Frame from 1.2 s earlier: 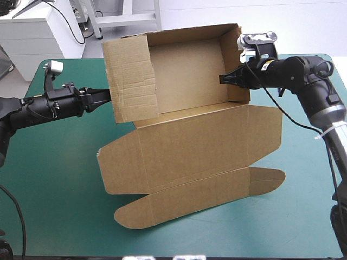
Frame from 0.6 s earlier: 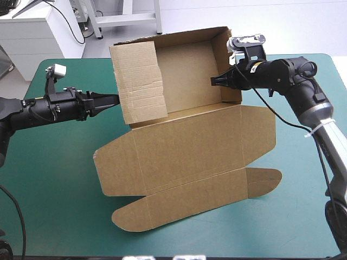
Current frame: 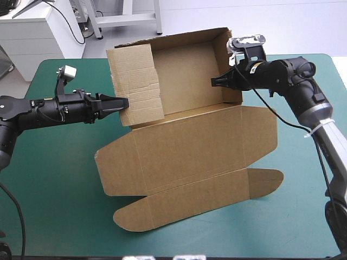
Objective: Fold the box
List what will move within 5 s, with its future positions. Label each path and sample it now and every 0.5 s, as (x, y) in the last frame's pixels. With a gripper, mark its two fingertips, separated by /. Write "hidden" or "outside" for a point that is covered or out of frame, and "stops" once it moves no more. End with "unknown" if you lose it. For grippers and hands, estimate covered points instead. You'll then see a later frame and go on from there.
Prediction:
brown cardboard box: (184, 131) (188, 140) (181, 141) (182, 143) (177, 153) (180, 168) (186, 174) (190, 172) stops
left gripper: (128, 101)/(128, 105) (132, 107)/(132, 111) (128, 101)/(125, 104) (121, 103)/(118, 105) (127, 103)/(123, 104) (136, 117)/(132, 118) (145, 129)/(138, 128) (158, 127)/(136, 126) (158, 119)/(134, 118) (138, 68)/(118, 69) (121, 127)/(105, 118)
right gripper: (224, 81)/(228, 81) (214, 88)/(218, 87) (212, 91)/(215, 89) (215, 94)/(219, 93) (219, 106)/(223, 105) (221, 121)/(225, 120) (219, 128)/(226, 127) (216, 128)/(229, 126) (218, 113)/(231, 111) (215, 98)/(229, 95) (218, 106)/(228, 104)

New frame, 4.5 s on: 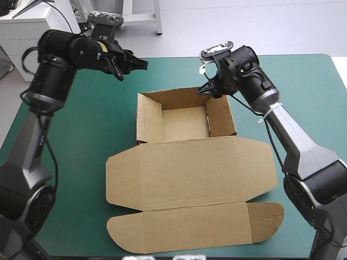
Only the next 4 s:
brown cardboard box: (191, 170) (191, 170) (190, 171) (209, 168) (259, 158) (301, 152) (304, 157) stops
left gripper: (139, 67)/(118, 67) (122, 125)/(106, 116) (105, 184)/(93, 166) (94, 223)/(85, 198) (93, 229)/(84, 202) (92, 233)/(83, 206) stops
right gripper: (215, 97)/(229, 95) (218, 106)/(228, 104) (221, 114)/(227, 113) (223, 120)/(227, 119) outside outside outside outside (304, 188)/(323, 190)

